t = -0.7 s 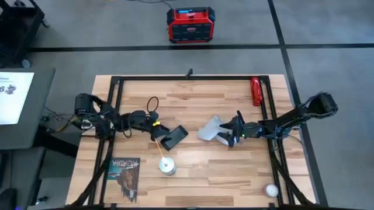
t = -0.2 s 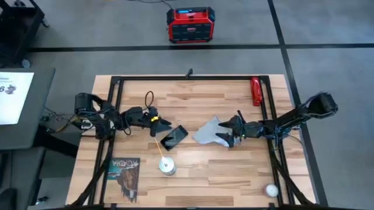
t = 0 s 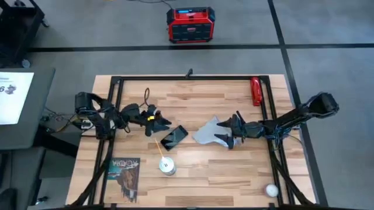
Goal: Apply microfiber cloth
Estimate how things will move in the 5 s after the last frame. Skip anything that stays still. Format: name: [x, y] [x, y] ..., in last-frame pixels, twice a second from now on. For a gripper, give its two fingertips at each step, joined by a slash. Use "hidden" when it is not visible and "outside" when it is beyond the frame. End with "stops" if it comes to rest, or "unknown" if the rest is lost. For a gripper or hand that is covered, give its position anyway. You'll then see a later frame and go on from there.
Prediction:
left gripper: [170, 128]/[172, 123] [161, 122]/[163, 120] [153, 117]/[153, 115] [150, 116]/[150, 114] [147, 116]/[147, 114] [141, 106]/[142, 104] [139, 104]/[139, 102] [142, 118]/[142, 116] [145, 132]/[145, 130] [146, 138]/[147, 136] [147, 138]/[147, 136]
right gripper: [216, 124]/[214, 135] [222, 120]/[222, 123] [229, 117]/[229, 118] [229, 118]/[229, 119] [230, 119]/[230, 120] [230, 118]/[230, 120] [231, 118]/[231, 119] [231, 119]/[231, 120] [231, 119]/[231, 121] [231, 121]/[231, 122] [231, 122]/[231, 124]

